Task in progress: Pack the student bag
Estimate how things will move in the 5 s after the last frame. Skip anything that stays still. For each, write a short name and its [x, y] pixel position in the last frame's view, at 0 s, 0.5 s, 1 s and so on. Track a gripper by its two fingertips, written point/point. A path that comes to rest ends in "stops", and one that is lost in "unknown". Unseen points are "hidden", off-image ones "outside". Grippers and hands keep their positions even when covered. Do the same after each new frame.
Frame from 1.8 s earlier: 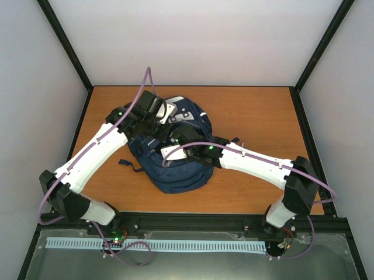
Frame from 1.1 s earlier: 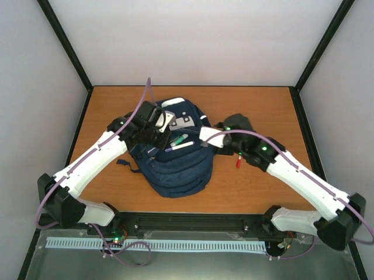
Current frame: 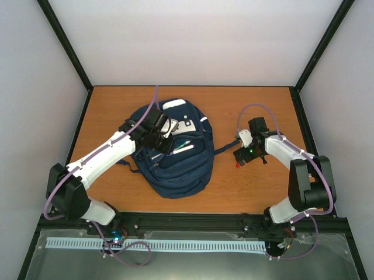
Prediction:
white marker with red cap: [240, 155] [240, 155] [244, 155] [247, 153] [247, 153] [247, 153] [251, 153] [245, 166] [235, 180] [231, 183] [231, 183]
robot's right gripper: [237, 160]/[254, 151] [236, 164]/[248, 157] [242, 163]/[254, 156] [246, 158]/[257, 152] [244, 149]/[252, 146] [244, 152]/[250, 150] [248, 154]/[251, 153] [247, 165]/[248, 164] [230, 182]/[231, 181] [228, 184]/[230, 177] [233, 186]/[234, 183]

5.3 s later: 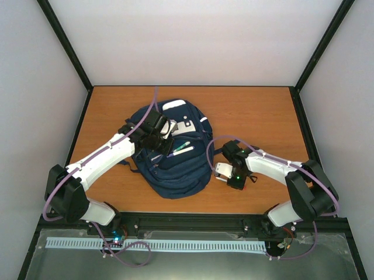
white marker with red cap: [231, 183] [225, 163] [229, 172] [230, 178] [231, 179] [232, 179] [232, 179] [235, 177] hidden hidden hidden
robot's right gripper: [233, 185]/[234, 183] [227, 164]/[228, 162] [218, 158]/[218, 157] [229, 178]/[231, 155] [230, 178]/[230, 170] [230, 180]/[230, 175] [231, 180]/[231, 177] [234, 176]/[234, 174] [223, 158]/[223, 156] [199, 154]/[198, 152] [188, 152]/[186, 147]

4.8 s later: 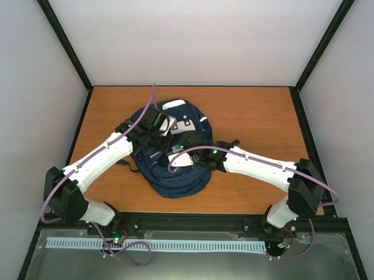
navy blue backpack: [173, 148] [173, 148] [173, 148] [173, 148] [173, 148] [173, 148] [176, 146] [197, 146] [216, 148] stops
robot's left gripper: [170, 144]/[170, 144] [170, 143]/[170, 143] [172, 146]/[172, 146] [176, 154]/[176, 154] [177, 162]/[187, 167] [137, 133]/[157, 129] [133, 140]/[150, 130] [175, 123]/[188, 119] [189, 129]/[203, 128] [179, 154]/[191, 157] [180, 158]/[188, 162]
robot's right gripper: [190, 152]/[189, 150] [191, 154]/[190, 145] [222, 150]/[228, 139] [230, 158]/[237, 148] [227, 160]/[234, 149] [227, 161]/[234, 150] [229, 160]/[236, 149] [230, 161]/[237, 150] [230, 161]/[237, 151] stops

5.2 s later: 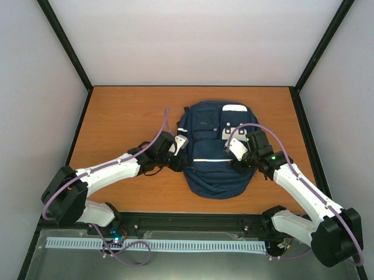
robot's left gripper: [182, 158]/[190, 162] [188, 166]/[194, 171] [190, 170]/[194, 173] [189, 171]/[191, 173] [189, 172]/[189, 172] [198, 178]/[198, 179] [209, 185]/[209, 185] [198, 177]/[198, 177] [183, 169]/[183, 169] [196, 181]/[196, 181] [209, 179]/[209, 180]
robot's right gripper: [229, 164]/[236, 154] [229, 164]/[236, 154] [229, 164]/[236, 154] [229, 165]/[236, 155] [228, 167]/[235, 157] [229, 168]/[236, 159] [231, 167]/[238, 159] [229, 165]/[236, 156] [225, 168]/[232, 159] [224, 171]/[229, 164] [225, 169]/[230, 162]

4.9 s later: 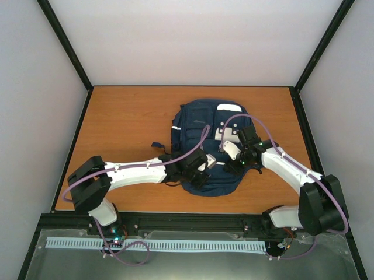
navy blue backpack: [212, 146] [214, 147] [214, 147] [214, 147] [214, 147] [210, 146] [199, 142] stops
robot's left gripper: [207, 180]/[207, 180] [222, 173]/[224, 175] [199, 144]/[211, 152] [179, 137]/[191, 139] [193, 149]/[197, 150] [191, 152]/[191, 152] [182, 160]/[190, 163] [198, 163]/[207, 172] [207, 166]/[212, 174] [208, 168]/[208, 168] [213, 162]/[213, 162]
robot's right gripper: [224, 170]/[230, 163] [243, 155]/[251, 147] [251, 166]/[262, 156] [246, 167]/[258, 156] [244, 169]/[255, 159] [240, 160]/[251, 152] [239, 142]/[251, 135] [244, 144]/[260, 136] [246, 143]/[261, 137] [245, 144]/[259, 138] [243, 146]/[254, 140]

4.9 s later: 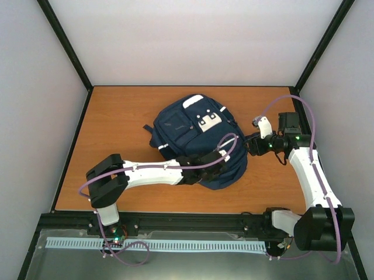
navy blue backpack: [199, 141] [202, 138] [202, 138] [202, 138] [200, 140] [199, 141] [199, 143] [199, 147] [194, 149] [189, 151] [186, 153]
robot's left gripper: [212, 163]/[212, 163] [216, 157]/[216, 157] [217, 155]/[217, 155] [217, 155]/[217, 155] [214, 160]/[215, 160] [212, 164]/[212, 164] [211, 164]/[211, 164] [205, 171]/[205, 171] [176, 175]/[186, 180] [158, 174]/[171, 174] [169, 169]/[181, 175]
robot's right gripper: [243, 145]/[255, 140] [239, 148]/[246, 144] [229, 152]/[234, 149] [230, 153]/[231, 152] [238, 153]/[238, 153] [237, 158]/[237, 157] [235, 158]/[236, 158] [245, 161]/[246, 160] [236, 173]/[237, 173] [216, 185]/[216, 184] [210, 184]/[210, 183]

